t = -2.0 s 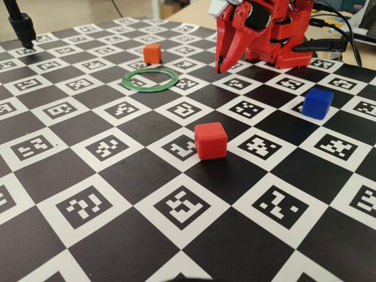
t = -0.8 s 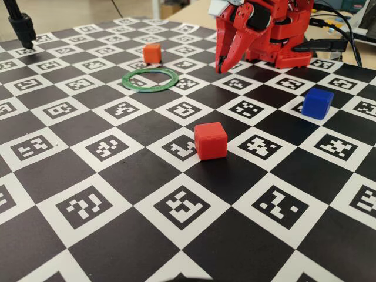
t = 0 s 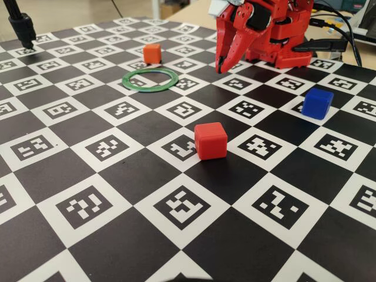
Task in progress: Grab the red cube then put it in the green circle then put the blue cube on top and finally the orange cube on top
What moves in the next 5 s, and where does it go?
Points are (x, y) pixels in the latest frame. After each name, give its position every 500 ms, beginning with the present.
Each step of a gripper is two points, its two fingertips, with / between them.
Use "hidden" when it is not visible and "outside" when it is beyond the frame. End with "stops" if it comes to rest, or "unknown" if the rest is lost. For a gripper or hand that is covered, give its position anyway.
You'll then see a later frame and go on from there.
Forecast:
red robot gripper: (222, 72)/(218, 72) (222, 72)/(218, 72) (224, 73)/(220, 73) (220, 32)/(216, 32) outside (247, 13)/(242, 11) (246, 23)/(240, 19) (234, 53)/(233, 44) (208, 59)/(232, 51) (196, 49)/(245, 49) (189, 92)/(244, 83)

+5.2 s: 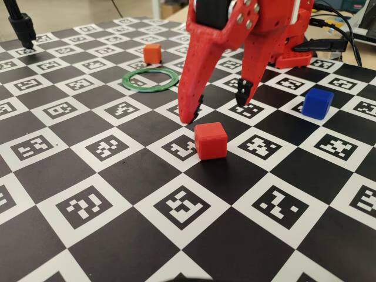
red cube: (211, 141) (211, 141) (211, 141) (211, 141) (211, 141) (211, 141) (213, 140) (216, 139) (204, 111) (184, 65) (163, 19)
red robot gripper: (187, 122)/(241, 106) (181, 126)/(238, 113) (175, 129)/(234, 119) (169, 133)/(231, 126) (168, 138)/(233, 133) (169, 150)/(232, 144) (183, 152)/(233, 145) (196, 152)/(233, 145) (186, 123)/(220, 116) (167, 74)/(197, 68) (148, 26)/(174, 21)

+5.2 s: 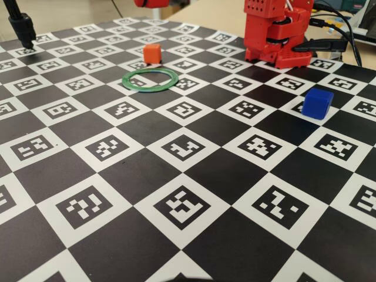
red cube: (155, 1) (168, 6) (163, 26) (150, 42) (150, 62) (149, 69) stops
red robot gripper: (140, 6)/(164, 2) (156, 15)/(176, 10) (153, 38)/(171, 32) (139, 53)/(158, 47) (139, 72)/(158, 66) (139, 80)/(158, 73) (139, 81)/(158, 74) (137, 82)/(159, 75) (125, 78)/(160, 70) (120, 54)/(161, 48) (115, 29)/(162, 26)

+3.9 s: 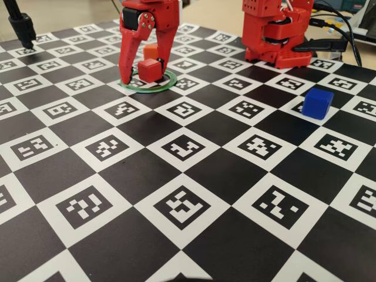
red robot gripper: (126, 83)/(160, 75) (121, 59)/(161, 52) (116, 34)/(162, 30) (110, 9)/(163, 8) outside (247, 7)/(290, 10) (310, 20)/(340, 21) (305, 56)/(333, 48) (311, 88)/(332, 71) (313, 100)/(332, 82) (312, 112)/(329, 94)

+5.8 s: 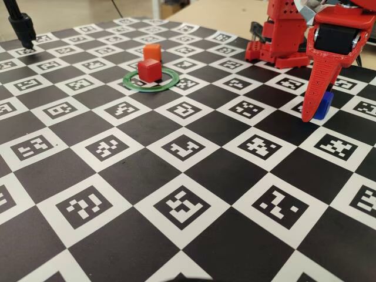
blue cube: (318, 104) (318, 104) (320, 102) (314, 90) (279, 49) (217, 11) (169, 2) (149, 4) (143, 21) (145, 31) (147, 41)
red robot gripper: (306, 122)/(323, 104) (307, 122)/(324, 105) (314, 118)/(322, 106) (308, 105)/(317, 94) (269, 65)/(283, 55) (205, 24)/(224, 17) (157, 11)/(177, 5) (137, 15)/(157, 9) (131, 32)/(152, 25) (133, 42)/(154, 35) (136, 53)/(156, 46)

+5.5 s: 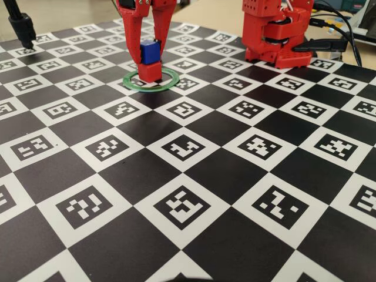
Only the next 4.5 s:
red robot gripper: (138, 63)/(158, 56) (136, 64)/(159, 57) (134, 66)/(160, 58) (131, 67)/(161, 58) (128, 66)/(162, 57) (130, 43)/(164, 37) (132, 17)/(167, 12) outside outside (126, 28)/(157, 25)

